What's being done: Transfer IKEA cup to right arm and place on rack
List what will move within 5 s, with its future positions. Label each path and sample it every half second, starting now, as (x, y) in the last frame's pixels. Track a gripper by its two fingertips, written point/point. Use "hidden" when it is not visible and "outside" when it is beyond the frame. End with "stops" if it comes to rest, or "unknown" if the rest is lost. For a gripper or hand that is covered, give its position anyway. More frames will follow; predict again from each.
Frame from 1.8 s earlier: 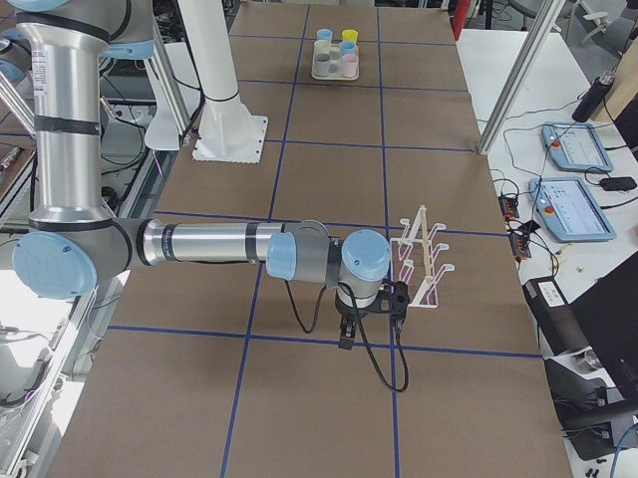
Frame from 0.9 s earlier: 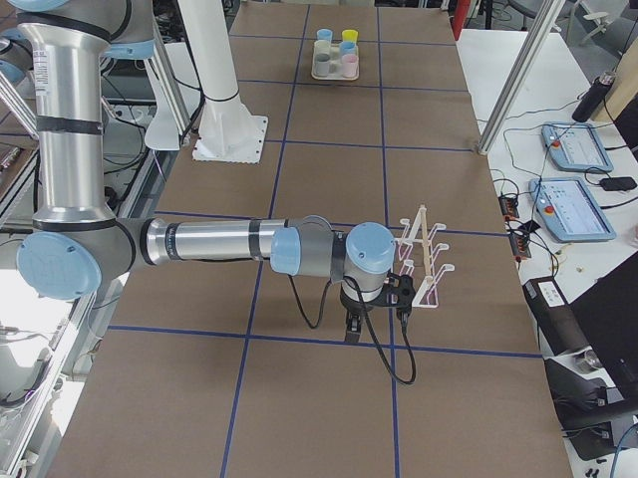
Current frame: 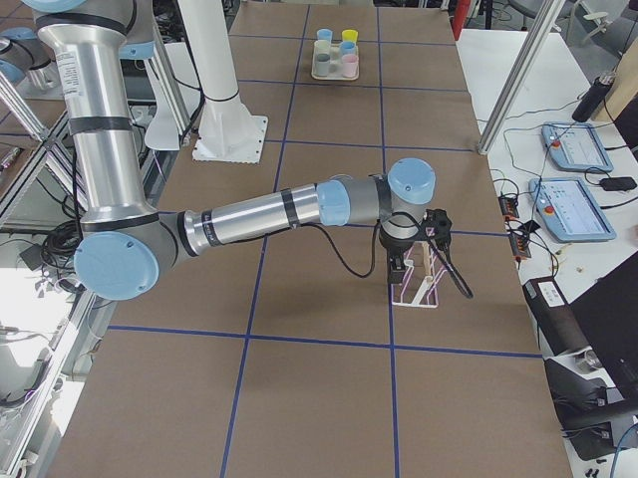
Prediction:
yellow cup: (350, 39) (350, 39) (350, 39) (350, 39) (350, 39) (350, 39) (351, 26) hidden hidden hidden (400, 18)
robot's left gripper: outside/(374, 3) (370, 13)/(365, 20) (360, 22)/(356, 29) (356, 26)/(353, 32) (351, 29)/(348, 33) (348, 32)/(346, 34) (346, 24)/(346, 24) outside outside outside (390, 10)/(391, 10)
robot's right gripper: (387, 247)/(391, 279) (399, 213)/(405, 243) (403, 198)/(409, 227) (406, 185)/(413, 214) (408, 181)/(415, 210) (409, 178)/(415, 207) (409, 178)/(416, 207) (411, 175)/(418, 204) (424, 155)/(433, 182) (438, 128)/(445, 154) (433, 101)/(433, 129)

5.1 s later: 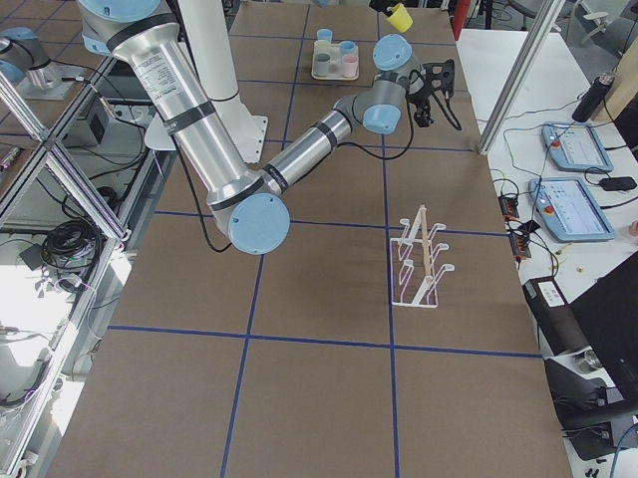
yellow cup: (400, 18) (396, 41) (397, 38) (399, 31) (396, 36) (391, 44) (390, 46) (388, 48) (385, 50) stops
robot's left gripper: (391, 16)/(391, 16) (387, 47)/(387, 46) (387, 49)/(387, 48) (389, 37)/(389, 36) (380, 45)/(381, 44) (379, 51)/(379, 50) (376, 53)/(377, 53) (374, 54)/(374, 53) (372, 55)/(373, 55) (370, 57)/(370, 57) (368, 59)/(368, 58)
robot's right gripper: (432, 94)/(431, 122) (423, 67)/(418, 97) (410, 51)/(405, 81) (403, 38)/(397, 68) (399, 40)/(393, 68) (393, 40)/(387, 68) stops

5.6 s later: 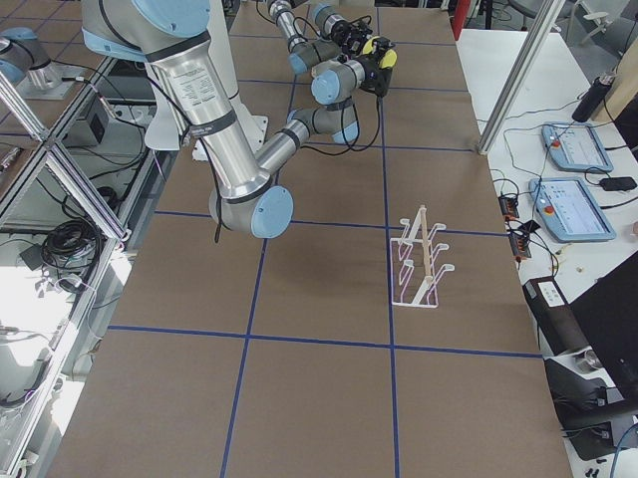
yellow cup: (381, 53) (403, 59) (421, 90) (435, 144) (443, 191) (432, 209) (421, 227) (414, 240) (416, 242) (414, 248) (413, 251)
robot's left gripper: (360, 65)/(371, 45) (356, 65)/(370, 40) (349, 60)/(361, 36) (343, 43)/(351, 23) (344, 28)/(351, 13) stops
robot's right gripper: (394, 45)/(389, 64) (412, 44)/(407, 64) (446, 77)/(441, 100) (461, 133)/(460, 156) (454, 186)/(457, 209) (440, 219)/(445, 240) (427, 223)/(433, 242) (424, 229)/(430, 247) (428, 229)/(433, 248) (425, 236)/(430, 254) (423, 239)/(428, 258)

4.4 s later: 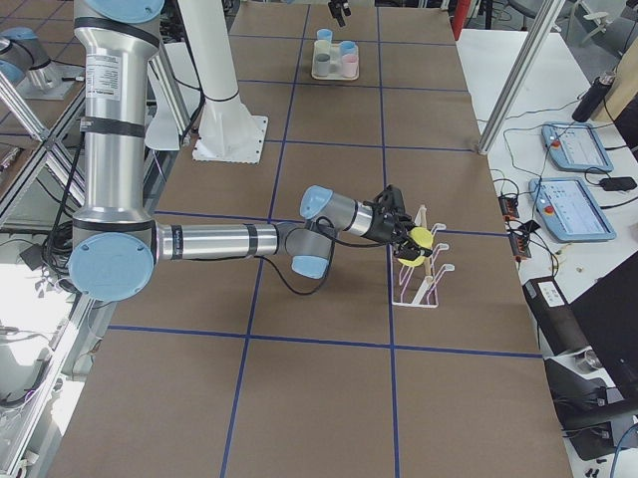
yellow cup: (415, 247) (413, 250) (412, 253) (411, 256) (411, 258) (409, 259) (409, 266) (407, 271) stops
robot's left gripper: (343, 25)/(348, 15) (343, 25)/(348, 15) (343, 26)/(348, 16) (343, 26)/(348, 16) (343, 26)/(348, 16) (343, 26)/(348, 17) (343, 26)/(348, 16) (343, 26)/(348, 16) (342, 25)/(346, 17) (346, 23)/(345, 24) (348, 25)/(342, 33)
robot's right gripper: (426, 235)/(431, 253) (423, 238)/(428, 257) (422, 242)/(427, 260) (421, 245)/(426, 263) (420, 247)/(425, 266) (419, 249)/(424, 267) (419, 249)/(424, 267) (416, 246)/(423, 272) (414, 231)/(422, 257) (407, 203)/(417, 229) (407, 161)/(415, 191)

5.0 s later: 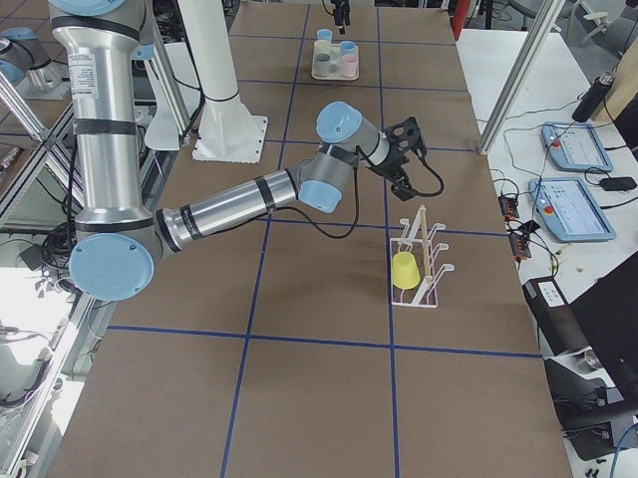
light blue cup: (347, 51) (347, 51) (347, 51) (347, 51) (347, 51) (347, 51) (348, 50) (360, 38) (375, 24) (389, 9) (395, 20)
robot's left gripper: (348, 25)/(342, 33) (354, 20)/(346, 29) (357, 24)/(348, 33) (358, 29)/(350, 38) (357, 33)/(350, 41) (354, 38)/(346, 46) (350, 43)/(347, 46) (350, 35)/(350, 36) (365, 14)/(365, 14) outside (393, 15)/(393, 15)
robot's right gripper: (407, 163)/(415, 193) (408, 115)/(410, 148) (402, 101)/(401, 133) (401, 101)/(400, 133) (401, 102)/(400, 134) (401, 105)/(400, 137) (402, 104)/(401, 136) (401, 103)/(400, 135) (401, 102)/(400, 135) (401, 98)/(401, 130) (410, 78)/(408, 110)

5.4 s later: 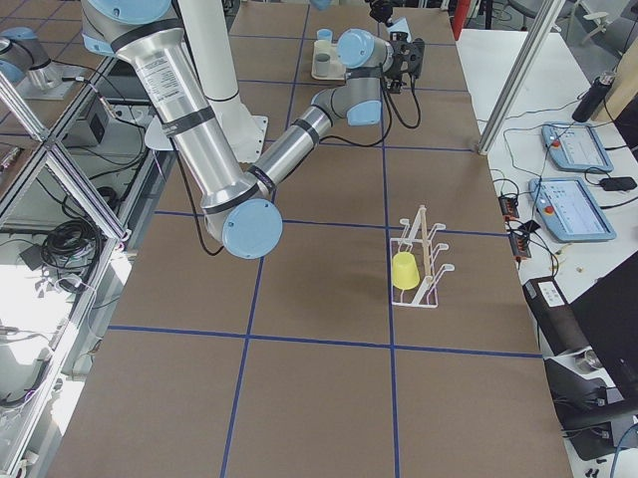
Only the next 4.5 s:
light blue cup: (399, 31) (399, 28) (399, 25) (399, 23) (392, 31) (387, 35) (383, 38) (379, 40) stops
robot's left gripper: (391, 29)/(391, 29) (389, 31)/(390, 31) (388, 32)/(389, 32) (387, 31)/(387, 30) (379, 37)/(379, 37) (371, 45)/(372, 44) (367, 47)/(367, 47) (365, 48)/(365, 47) (364, 49)/(364, 49) (361, 52)/(362, 51)
robot's right gripper: (408, 50)/(404, 82) (402, 30)/(395, 63) (392, 18)/(385, 49) (387, 20)/(380, 50) (389, 26)/(382, 56) (390, 29)/(383, 58) stops

